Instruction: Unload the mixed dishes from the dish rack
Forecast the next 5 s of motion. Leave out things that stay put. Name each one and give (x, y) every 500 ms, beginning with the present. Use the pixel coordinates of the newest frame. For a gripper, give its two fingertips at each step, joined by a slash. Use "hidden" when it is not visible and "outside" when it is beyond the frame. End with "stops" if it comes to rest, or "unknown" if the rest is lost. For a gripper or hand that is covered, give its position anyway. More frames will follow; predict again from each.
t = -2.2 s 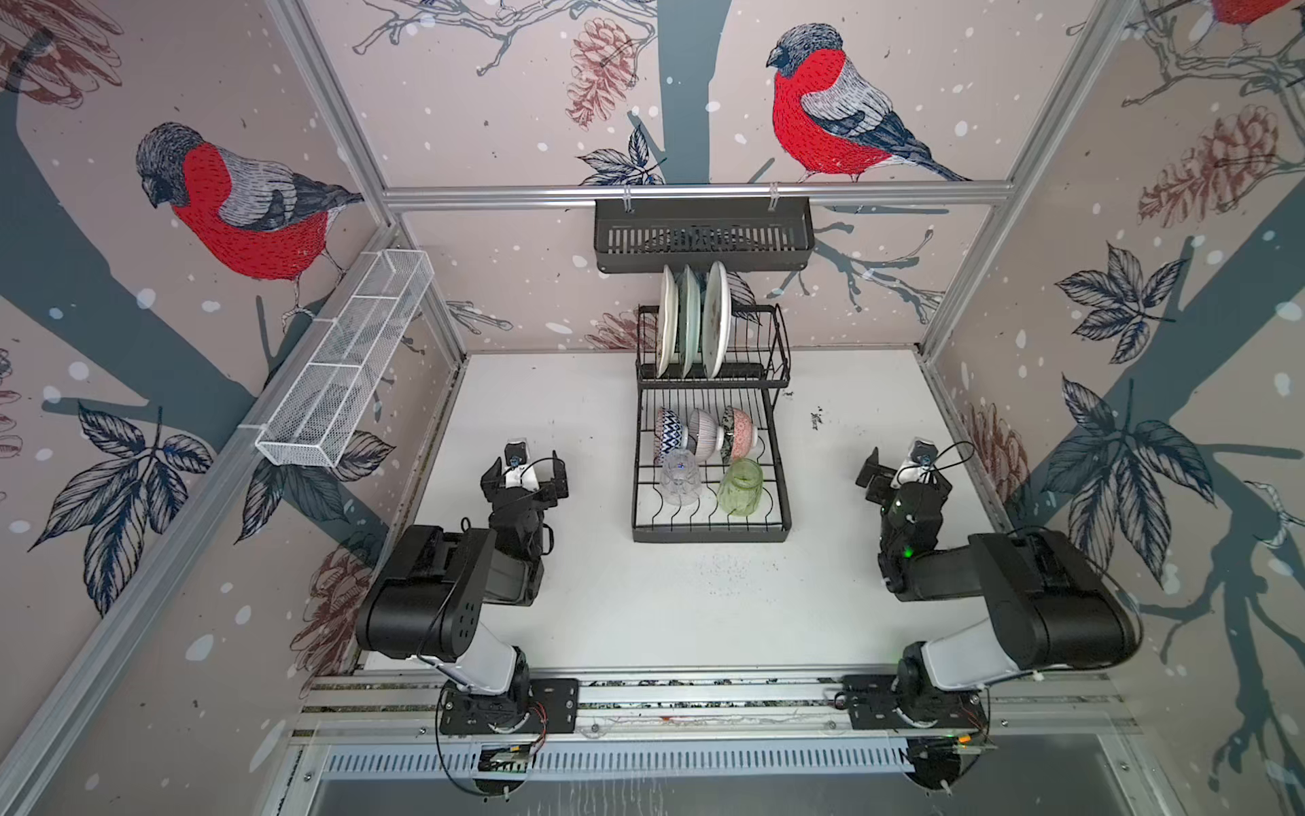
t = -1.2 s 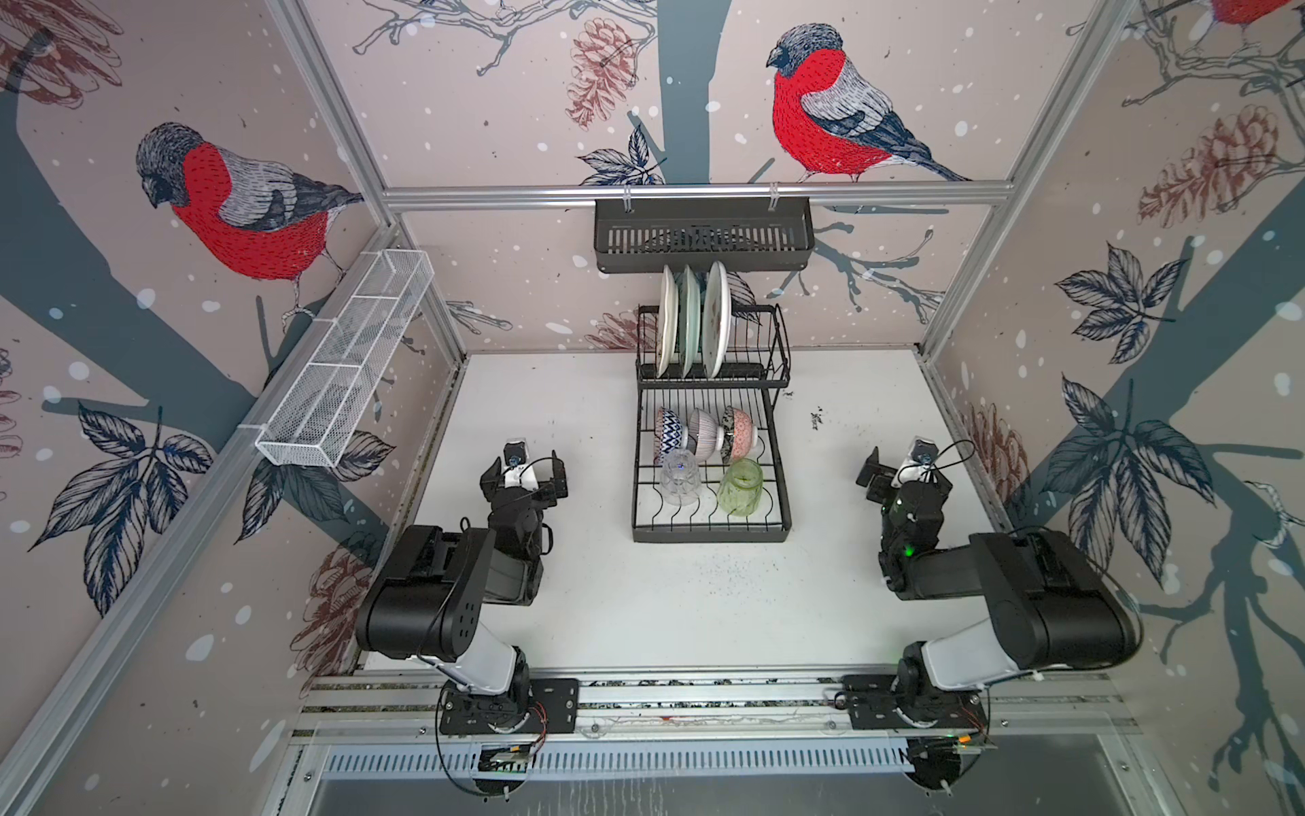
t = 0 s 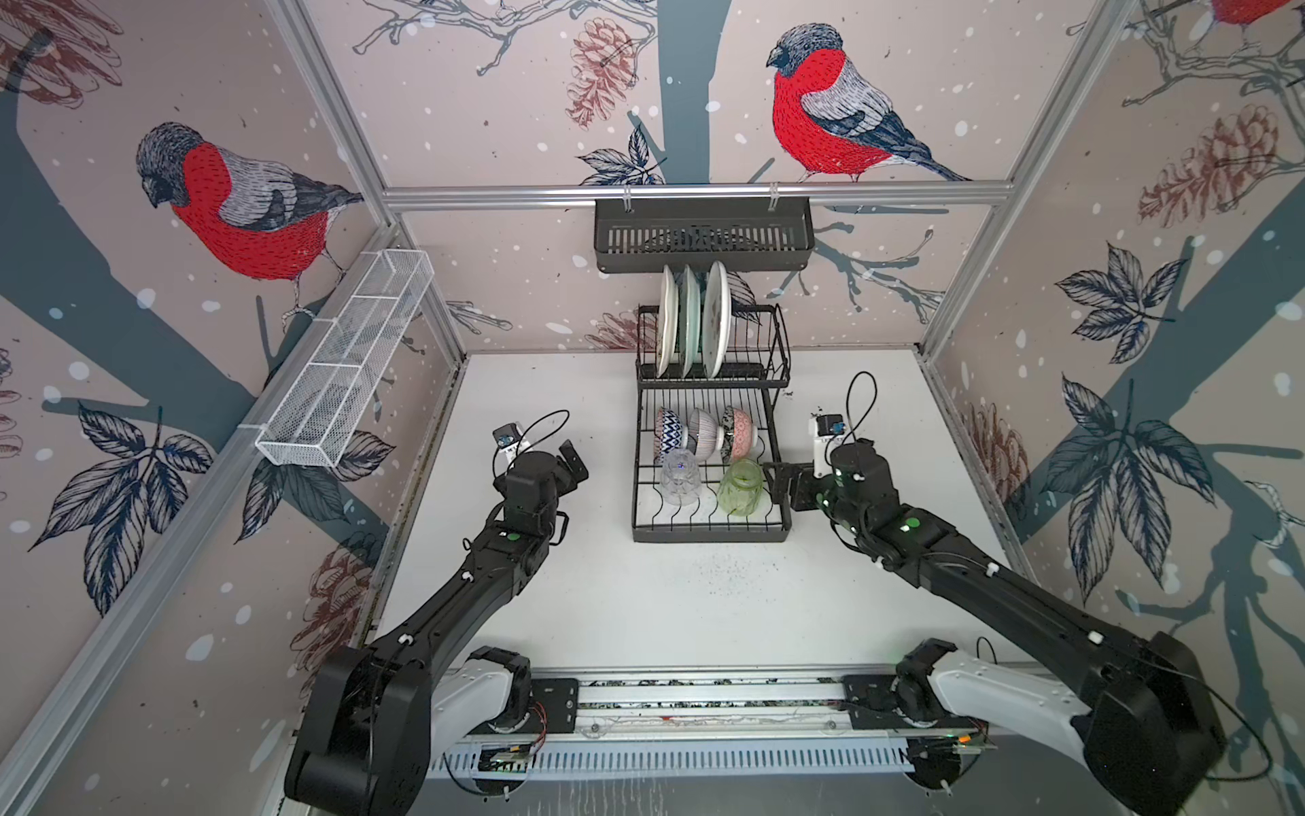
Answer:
green glass tumbler: (740, 486) (740, 486) (740, 486) (740, 486) (744, 484) (748, 475) (743, 464) (736, 454) (728, 453) (722, 452) (710, 450)
robot's left gripper: (522, 465)/(568, 444) (534, 465)/(579, 446) (536, 465)/(581, 447) (535, 465)/(580, 446) (562, 467)/(601, 453) (605, 460)/(641, 452) (657, 462)/(683, 458) (696, 459)/(709, 456) (707, 453)/(716, 452) stops
robot's right gripper: (764, 463)/(809, 461) (715, 478)/(758, 474) (715, 478)/(755, 478) (726, 470)/(758, 473) (735, 473)/(765, 479) (746, 465)/(771, 473) (745, 449)/(763, 456) (741, 445)/(753, 452) (733, 446)/(742, 453) stops

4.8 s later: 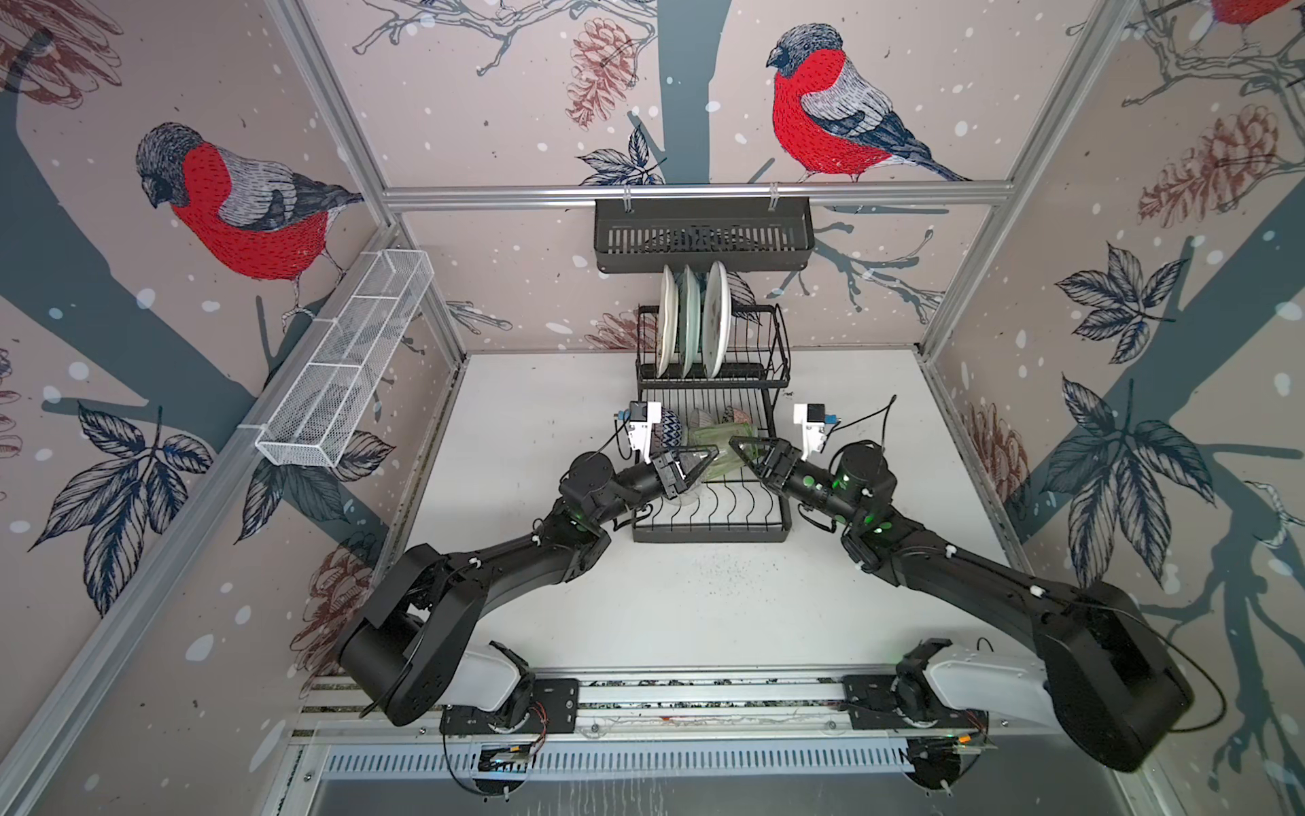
green glass tumbler: (720, 451) (699, 449) (666, 443) (616, 428) hidden hidden (526, 403) stops
robot's left gripper: (714, 449)/(716, 449) (701, 450)/(703, 450) (682, 446)/(684, 446) (626, 428)/(629, 427) (572, 431)/(576, 430) (555, 413)/(558, 412) (540, 400)/(543, 399) (527, 395)/(551, 387) (516, 376)/(559, 362) (522, 411)/(566, 392) (544, 445)/(588, 427)
robot's right gripper: (732, 443)/(740, 451) (732, 442)/(744, 449) (738, 439)/(756, 445) (742, 440)/(769, 444) (749, 447)/(785, 447) (751, 461)/(788, 459) (754, 468)/(792, 466) (753, 471)/(791, 470) (752, 473)/(789, 473) (741, 477)/(780, 476) (708, 492)/(748, 486)

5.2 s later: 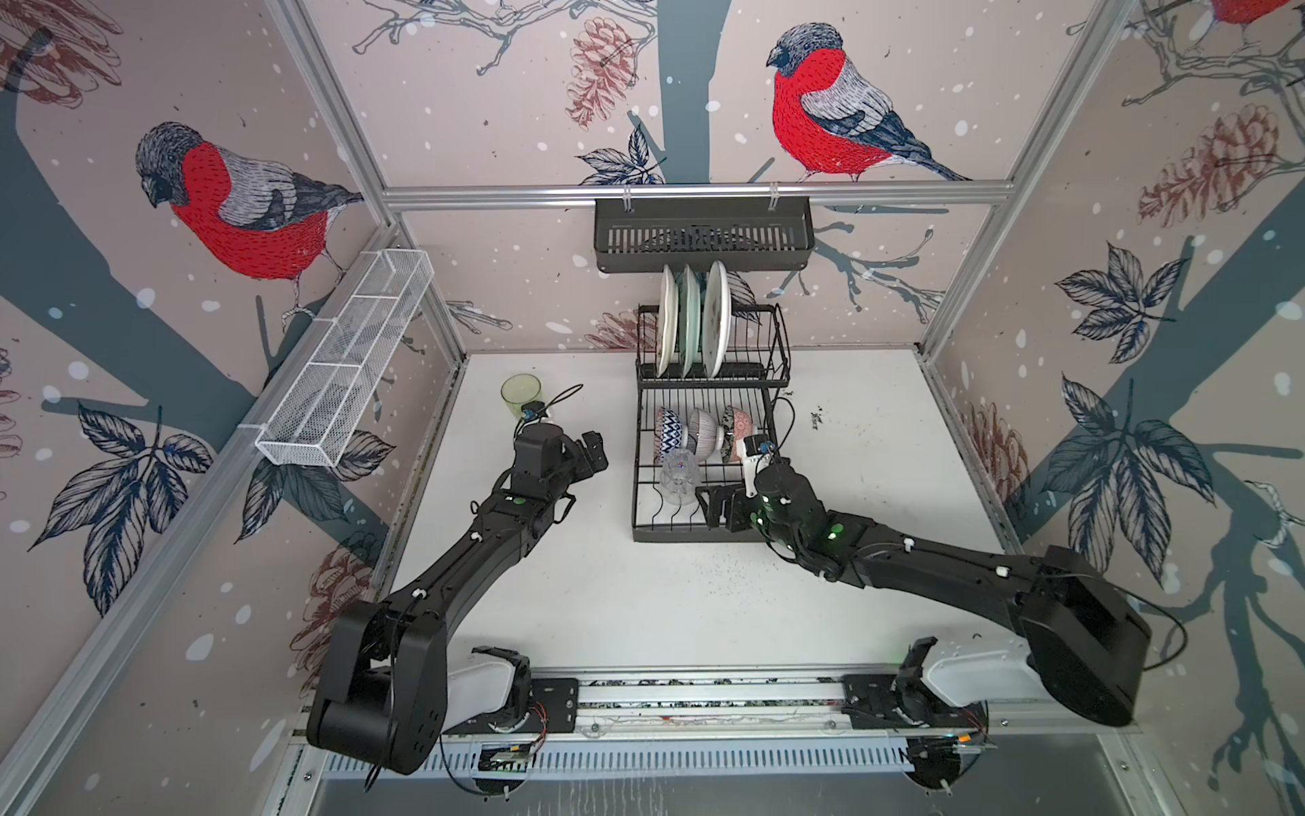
clear glass tumbler: (679, 477) (679, 477) (679, 477) (679, 477) (681, 476) (687, 472) (697, 464) (708, 452) (709, 446) stops
robot's left gripper: (556, 453)/(600, 438) (575, 460)/(618, 450) (581, 458)/(624, 450) (584, 461)/(627, 453) (587, 462)/(629, 454) (590, 461)/(632, 454) (591, 460)/(632, 453) (613, 458)/(641, 450) (643, 454)/(657, 446) (666, 453)/(674, 445) (686, 453)/(685, 447)
robot's right gripper: (695, 488)/(737, 482) (673, 477)/(715, 471) (663, 468)/(704, 463) (661, 467)/(701, 462) (665, 464)/(698, 460) (674, 463)/(705, 461) (678, 453)/(707, 452) (703, 441)/(727, 444) stops

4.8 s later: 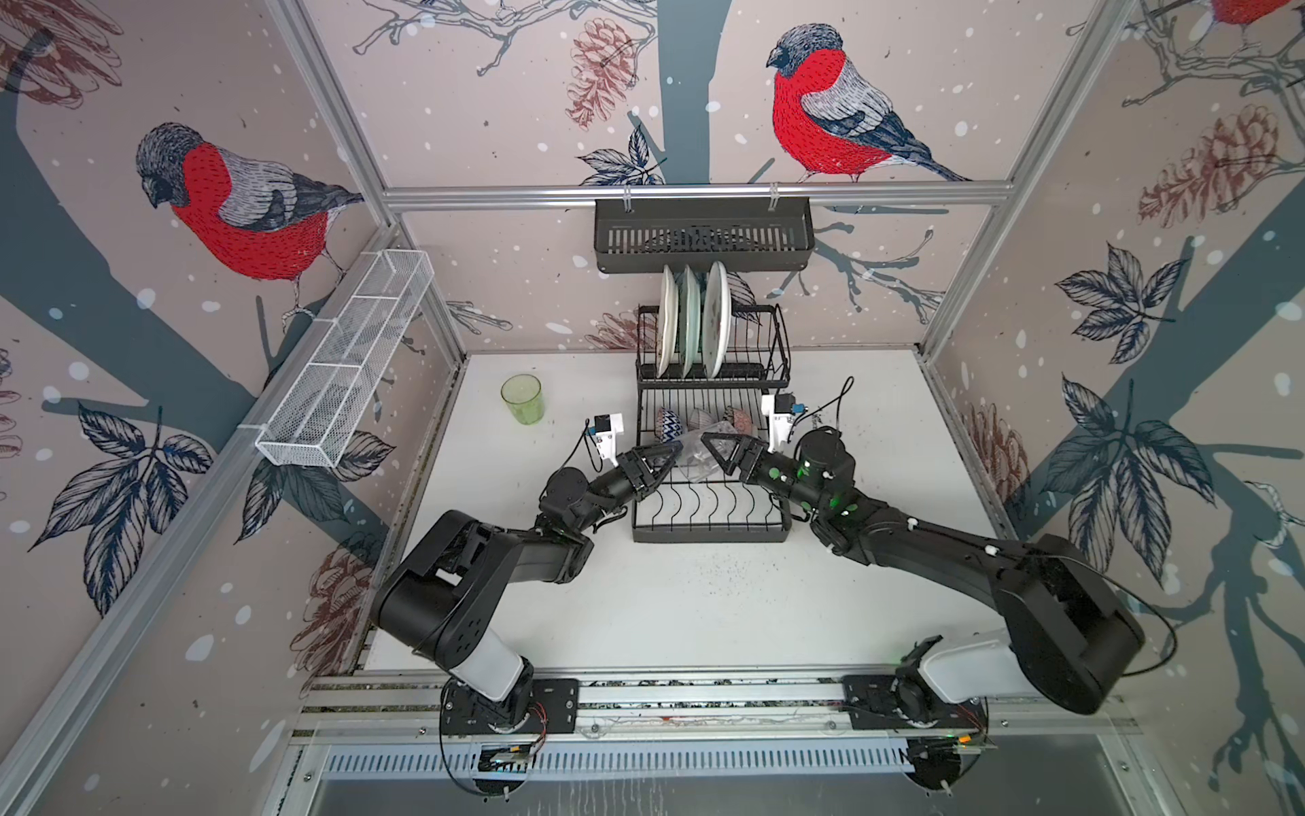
clear glass tumbler: (701, 445) (696, 448) (692, 449) (686, 448) (671, 443) (632, 439) (600, 437) hidden hidden (589, 396) (585, 394)
robot's left gripper: (679, 450)/(681, 445) (689, 442)/(689, 442) (694, 447)/(694, 446) (692, 447)/(692, 446) (683, 441)/(684, 440) (625, 440)/(627, 439) (592, 431)/(595, 429) (582, 419)/(585, 417) (582, 398)/(586, 397) (587, 389)/(590, 388) (590, 376)/(594, 376)
robot's right gripper: (705, 437)/(719, 440) (702, 434)/(714, 439) (698, 438)/(717, 442) (706, 437)/(726, 439) (716, 438)/(742, 440) (739, 452)/(772, 450) (761, 468)/(797, 461) (780, 471)/(818, 464) (789, 473)/(827, 469) stops

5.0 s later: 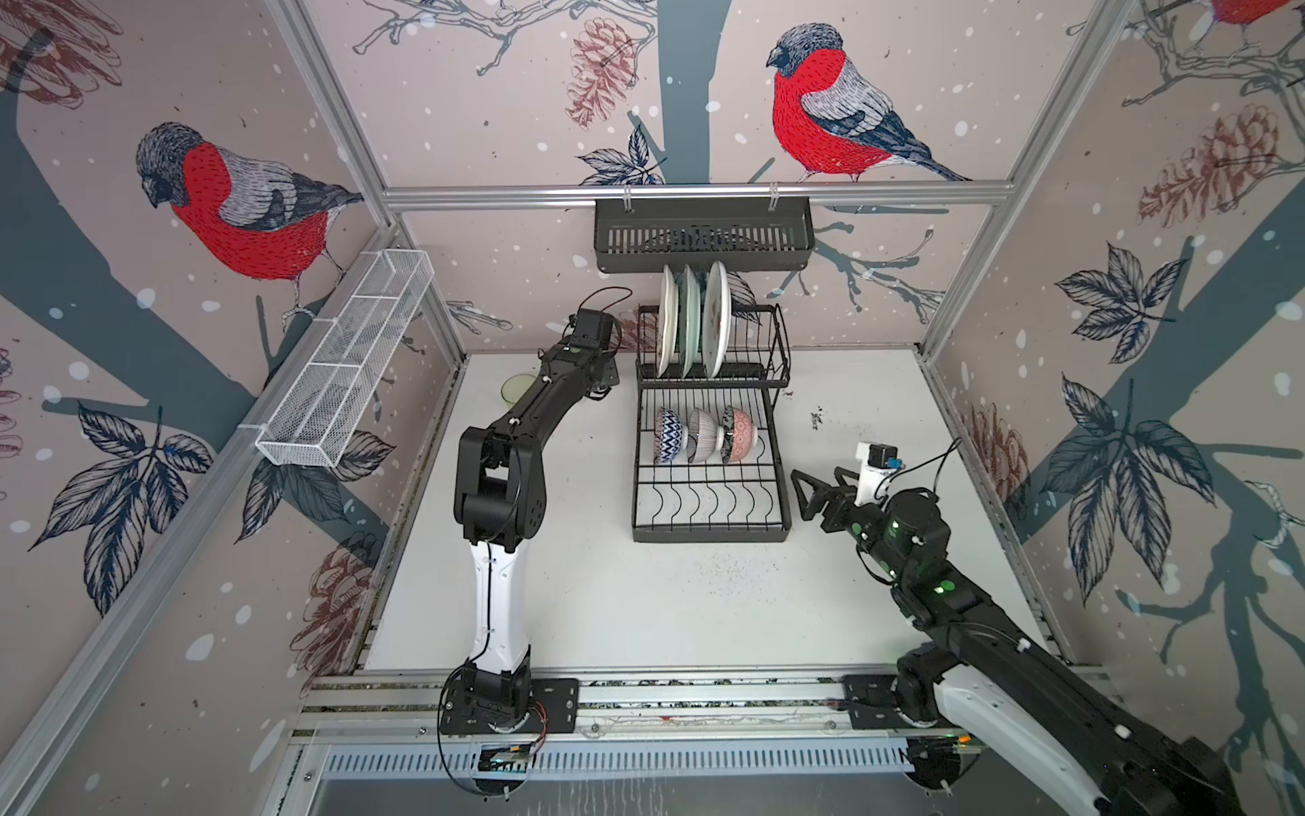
robot's left gripper: (590, 376)/(594, 376) (593, 385)/(596, 385) (587, 388)/(601, 386) (571, 383)/(611, 378) (560, 391)/(604, 385) (549, 402)/(595, 392) (549, 447)/(593, 429) (568, 463)/(609, 448) (579, 463)/(619, 451) stops
robot's right gripper: (794, 473)/(832, 470) (795, 474)/(833, 472) (798, 472)/(837, 471) (801, 472)/(838, 472) (801, 472)/(839, 472) (798, 474)/(835, 473) (770, 463)/(806, 459) (739, 446)/(770, 443) (733, 446)/(762, 443) (730, 442)/(759, 439) (728, 434)/(757, 431)

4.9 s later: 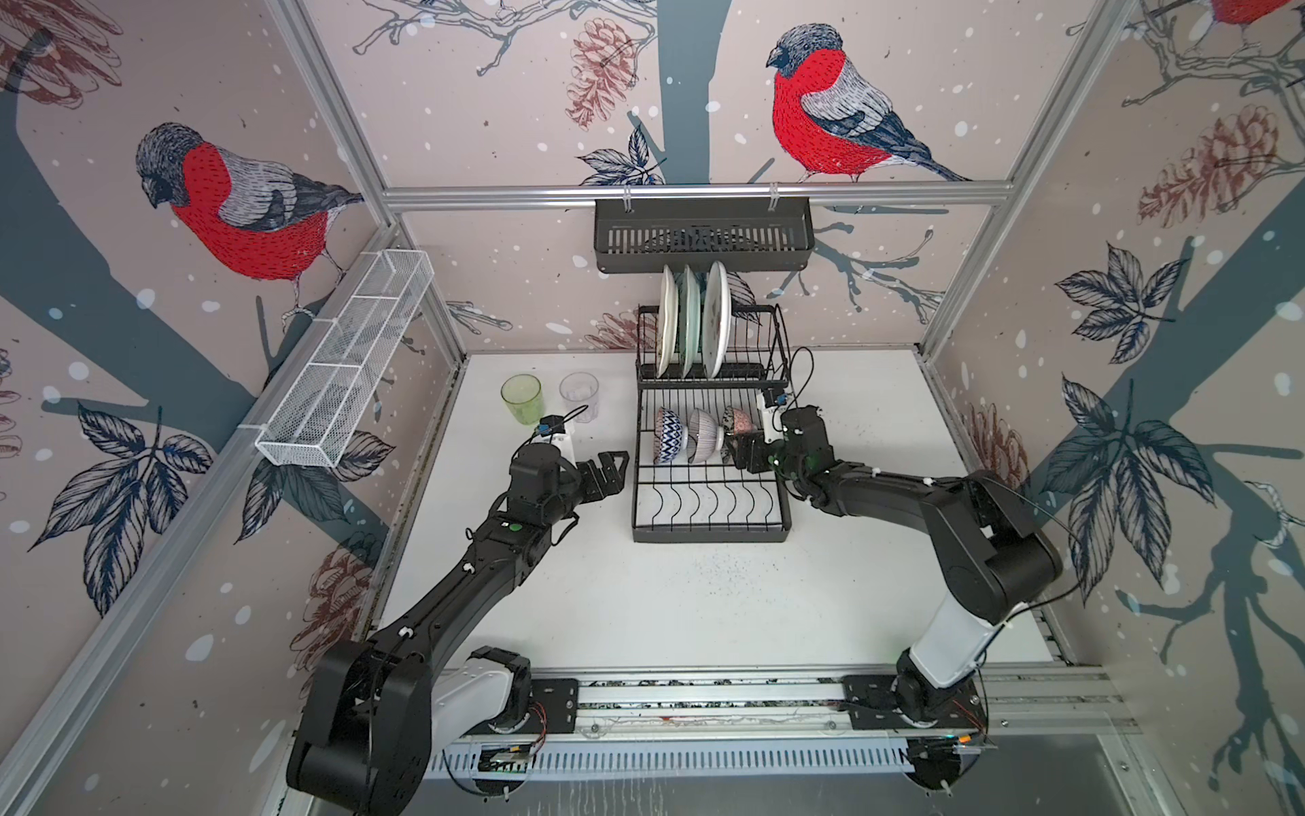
black and white patterned bowl: (726, 432) (726, 432) (726, 432) (727, 433) (729, 435) (731, 436) (724, 441) (709, 449) (695, 457) (673, 461) (664, 466)
robot's left gripper: (587, 465)/(627, 456) (588, 464)/(629, 457) (590, 464)/(630, 457) (591, 463)/(631, 457) (591, 463)/(632, 457) (591, 464)/(632, 458) (594, 465)/(634, 459) (609, 467)/(644, 462) (625, 466)/(651, 464) (636, 468)/(656, 466) (646, 468)/(653, 467)
robot's right gripper: (728, 436)/(757, 433) (727, 434)/(758, 431) (725, 434)/(751, 432) (721, 437)/(748, 433) (729, 438)/(757, 434) (730, 436)/(758, 432) (732, 439)/(757, 437) (723, 456)/(744, 454) (702, 461)/(718, 456) (678, 464)/(694, 457) (662, 469)/(677, 461)

